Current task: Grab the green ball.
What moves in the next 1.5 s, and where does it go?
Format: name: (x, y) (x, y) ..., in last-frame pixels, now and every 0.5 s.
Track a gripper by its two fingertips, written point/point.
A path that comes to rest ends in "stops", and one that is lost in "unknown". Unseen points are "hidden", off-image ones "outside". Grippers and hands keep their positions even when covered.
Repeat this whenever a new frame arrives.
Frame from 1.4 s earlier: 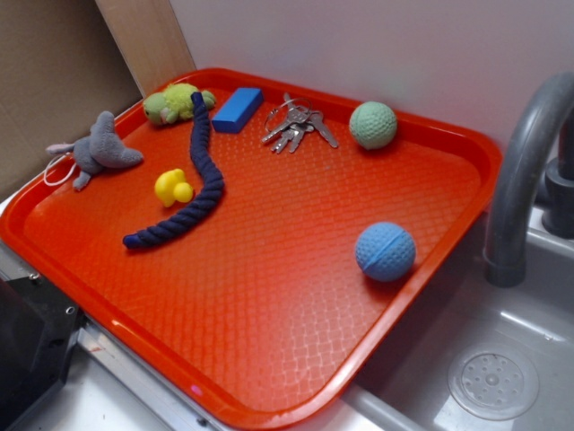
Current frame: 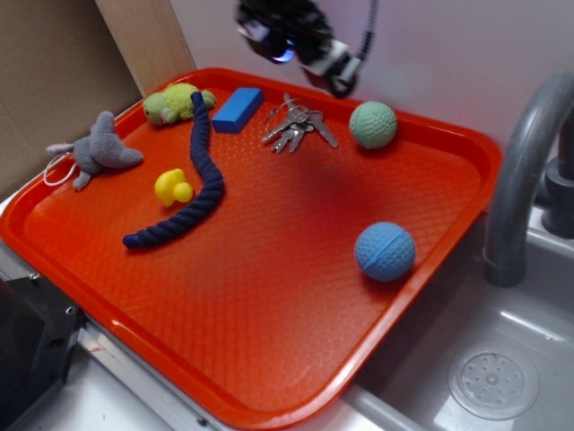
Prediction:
green dimpled ball: (373, 125) (372, 127) (355, 126) (265, 53)
robot's right gripper: (277, 48)/(324, 69) (343, 110)/(389, 136) (360, 128)/(391, 148) (272, 60)/(296, 71)

